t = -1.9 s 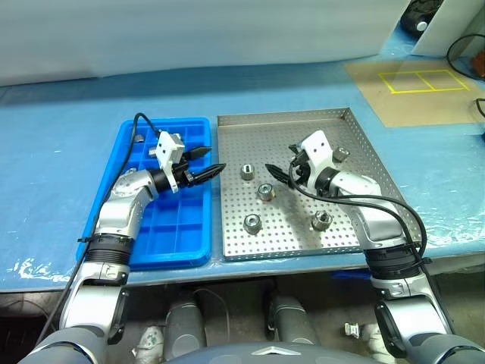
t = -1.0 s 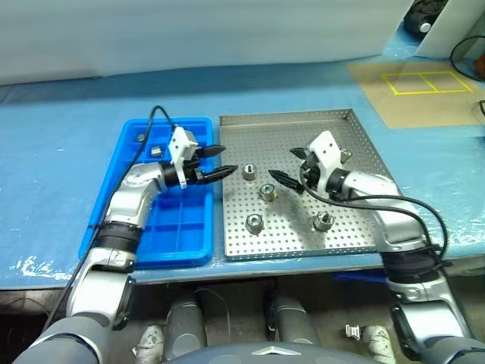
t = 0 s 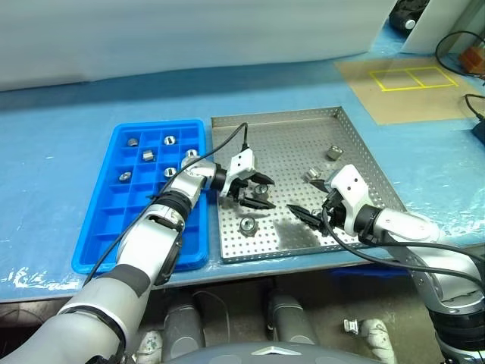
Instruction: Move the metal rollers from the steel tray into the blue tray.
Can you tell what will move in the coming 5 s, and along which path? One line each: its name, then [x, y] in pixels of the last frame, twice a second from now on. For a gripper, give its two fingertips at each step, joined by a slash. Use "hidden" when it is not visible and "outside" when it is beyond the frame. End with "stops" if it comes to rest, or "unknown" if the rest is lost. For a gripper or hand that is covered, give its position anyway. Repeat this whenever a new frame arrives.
metal roller: [261, 192] [259, 188] [259, 190] [258, 193] [261, 193] [261, 191] [260, 189] [254, 177] [245, 154] [189, 174] [153, 179]
metal roller: hidden hidden hidden hidden hidden hidden hidden hidden [236, 174] [252, 172] hidden
metal roller: [248, 226] [246, 224] [244, 224] [244, 225] [247, 225] [247, 224] [243, 225] [243, 225] [244, 225] [256, 226] [262, 227]
metal roller: [311, 175] [307, 174] [303, 172] [304, 172] [307, 174] [306, 174] [303, 172] [302, 172] [304, 173] hidden hidden
metal roller: [334, 152] [328, 151] [324, 149] [325, 150] [330, 151] [329, 151] [325, 150] hidden hidden hidden [361, 162]
left gripper: [274, 183]/[276, 206] [271, 184]/[274, 206] [271, 184]/[273, 198] [275, 172]/[275, 186] [272, 182]/[274, 195] [271, 179]/[275, 200] [269, 184]/[273, 199] [264, 173]/[268, 187] [258, 149]/[261, 163] [202, 168]/[207, 181] [164, 168]/[172, 181]
right gripper: [309, 181]/[286, 206] [313, 180]/[289, 203] [313, 177]/[290, 200] [308, 171]/[285, 195] [303, 171]/[281, 194] [303, 174]/[281, 197] [306, 174]/[283, 196] [300, 168]/[278, 192] [289, 159]/[269, 186] [233, 143]/[224, 177] [204, 153]/[203, 189]

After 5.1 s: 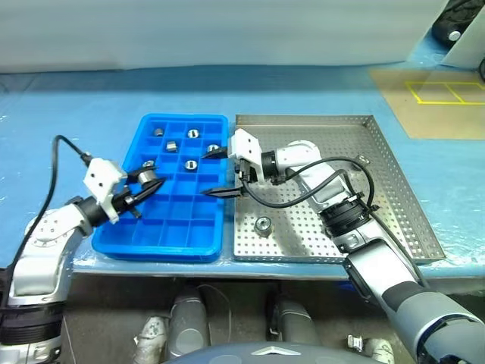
metal roller: [147, 178] [112, 209] [126, 198] [141, 200] [137, 202] hidden [105, 223] [100, 227] [98, 228] hidden hidden
metal roller: hidden hidden hidden hidden hidden [247, 171] [236, 170] [233, 170] [229, 170] [224, 166] [217, 161]
metal roller: [263, 227] [265, 225] [270, 226] [268, 226] [262, 225] [252, 223] [244, 222] [241, 223] [239, 223] [243, 224] [248, 224]
metal roller: hidden hidden [343, 187] [342, 187] hidden hidden [303, 173] [299, 172] [297, 172] hidden hidden
metal roller: [361, 162] [364, 164] [368, 166] [368, 166] [358, 162] [346, 156] hidden hidden hidden hidden [333, 152]
left gripper: [158, 167]/[166, 179] [121, 199]/[133, 207] [133, 189]/[145, 196] [133, 181]/[150, 194] [185, 149]/[197, 165] [240, 139]/[249, 156] [244, 158]/[252, 175] [241, 159]/[249, 174] [240, 164]/[244, 172] [238, 161]/[241, 170] [235, 157]/[236, 167]
right gripper: [201, 157]/[200, 193] [190, 161]/[192, 197] [188, 163]/[189, 199] [196, 161]/[195, 196] [224, 155]/[218, 187] [269, 152]/[254, 181] [291, 161]/[270, 187] [291, 158]/[271, 185] [288, 158]/[268, 186] [283, 153]/[263, 180] [276, 147]/[258, 175]

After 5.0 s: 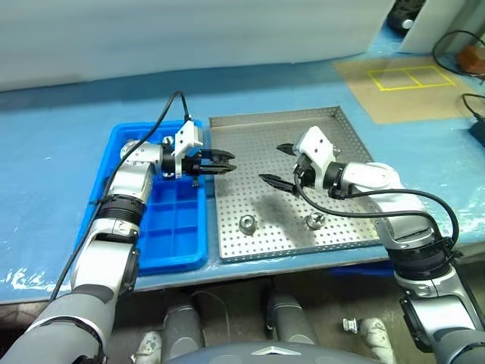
metal roller: hidden [120, 215] [139, 203] [136, 202] hidden hidden [125, 209] [105, 225] [88, 242] [79, 252] [84, 246]
metal roller: [217, 161] [173, 167] [140, 189] [152, 170] [165, 177] [168, 180] [161, 184] [141, 195] [123, 206] [113, 214] [120, 210]
metal roller: [248, 224] [257, 226] [270, 227] [268, 226] [265, 225] [265, 225] [259, 225] [245, 224] [233, 224] [227, 225] [230, 222]
metal roller: [333, 152] [350, 158] [371, 167] [369, 166] [365, 165] [362, 164] [361, 164] hidden [307, 144] [296, 141] [302, 143]
left gripper: [235, 157]/[236, 167] [189, 160]/[193, 173] [155, 179]/[161, 189] [163, 161]/[171, 169] [175, 164]/[183, 175] [187, 147]/[200, 163] [233, 130]/[244, 148] [284, 145]/[293, 163] [291, 161]/[298, 179] [267, 169]/[268, 190] [255, 213]/[252, 237]
right gripper: [276, 147]/[258, 175] [222, 146]/[217, 179] [189, 152]/[190, 188] [198, 156]/[201, 190] [208, 153]/[206, 188] [219, 151]/[216, 185] [253, 149]/[244, 180] [304, 155]/[283, 182] [325, 169]/[298, 193] [322, 182]/[295, 206] [312, 193]/[289, 217]

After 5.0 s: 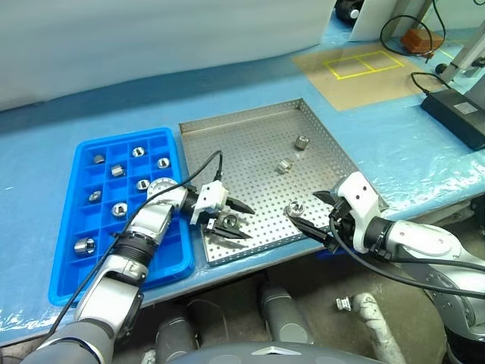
metal roller: [84, 246] [82, 248] [83, 247] [86, 245] [93, 240] [106, 229] [119, 218] [131, 208] [139, 202] stops
metal roller: [120, 210] hidden [117, 210] [118, 209] hidden hidden [155, 190] [165, 185] [173, 180] [170, 181] [169, 181]
metal roller: [230, 222] [231, 219] [233, 218] [235, 214] [230, 205] [216, 188] [203, 170] [179, 181] [156, 206] [157, 223] [157, 227]
metal roller: [302, 143] [301, 142] [301, 142] [302, 143] [303, 143] hidden hidden hidden [371, 167] [368, 165] [367, 165]
left gripper: [255, 213]/[252, 237] [243, 207]/[238, 231] [245, 214]/[237, 234] [244, 212]/[240, 224] [238, 203]/[235, 214] [224, 183]/[223, 194] [209, 163]/[211, 175] [185, 173]/[188, 185] [161, 199]/[165, 210] [162, 217]/[166, 227] [157, 204]/[164, 222]
right gripper: [312, 193]/[289, 217] [310, 192]/[285, 215] [310, 191]/[286, 213] [311, 190]/[287, 212] [300, 181]/[277, 205] [272, 164]/[256, 193] [244, 148]/[235, 181] [211, 154]/[210, 191] [181, 162]/[186, 202] [192, 162]/[196, 199] [196, 161]/[199, 198]

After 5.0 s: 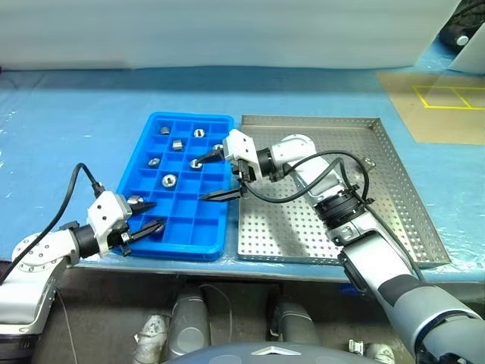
metal roller: [135, 202] [133, 204] [116, 215] [108, 220] [108, 220] [108, 221] [106, 223] [116, 216] [131, 205] [137, 201] [139, 200]
metal roller: [157, 227] [157, 227] hidden hidden hidden hidden hidden [142, 237] [155, 228] [159, 225] [158, 225]
metal roller: hidden hidden [314, 175] [311, 174] [311, 173] [311, 173] [305, 160] [230, 153] [189, 175] [188, 199] [185, 208]
metal roller: [367, 165] [364, 164] hidden hidden hidden hidden hidden [343, 155] [364, 164] [371, 167] [372, 168]
left gripper: [157, 204]/[164, 222] [197, 162]/[205, 178] [253, 162]/[257, 178] [268, 167]/[271, 183] [263, 170]/[266, 186] [258, 172]/[261, 189] [253, 165]/[256, 182] [205, 161]/[211, 177] [145, 176]/[155, 192] [143, 186]/[154, 200] [167, 175]/[177, 191]
right gripper: [196, 161]/[199, 198] [224, 148]/[223, 183] [285, 149]/[271, 176] [307, 153]/[289, 174] [308, 160]/[293, 175] [310, 165]/[296, 175] [303, 154]/[291, 163] [220, 146]/[214, 161] [177, 171]/[176, 187] [178, 187]/[176, 208] [200, 161]/[191, 188]

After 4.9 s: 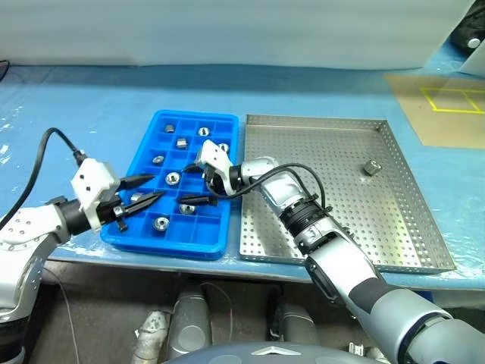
metal roller: [139, 200] hidden [114, 216] [115, 216] [116, 215] [114, 216] hidden [130, 206] [137, 201] [139, 200] [134, 202]
metal roller: [173, 179] hidden [147, 189] [148, 189] [150, 188] hidden hidden [164, 183] [171, 180] [174, 178] [168, 180]
metal roller: [161, 224] [147, 232] hidden hidden hidden hidden [139, 239] [148, 232] [159, 225] [161, 224] [157, 226]
metal roller: [187, 207] [175, 214] hidden hidden hidden hidden [164, 214] [174, 210] [185, 205] [187, 204] [183, 206]
metal roller: [372, 168] hidden [338, 155] [340, 153] [343, 152] [341, 151] [293, 124] [237, 152] [208, 172] [214, 174] [213, 186]
left gripper: [155, 176]/[165, 192] [216, 171]/[223, 187] [259, 166]/[264, 182] [264, 170]/[268, 186] [261, 174]/[266, 190] [256, 174]/[260, 191] [223, 174]/[226, 191] [160, 184]/[166, 200] [138, 191]/[146, 206] [152, 185]/[164, 200] [163, 180]/[171, 196]
right gripper: [183, 170]/[177, 200] [268, 127]/[249, 140] [318, 121]/[304, 132] [332, 134]/[322, 149] [337, 140]/[330, 155] [336, 141]/[329, 154] [289, 114]/[278, 126] [230, 145]/[226, 160] [199, 166]/[199, 184] [203, 167]/[204, 184] [211, 155]/[207, 184]

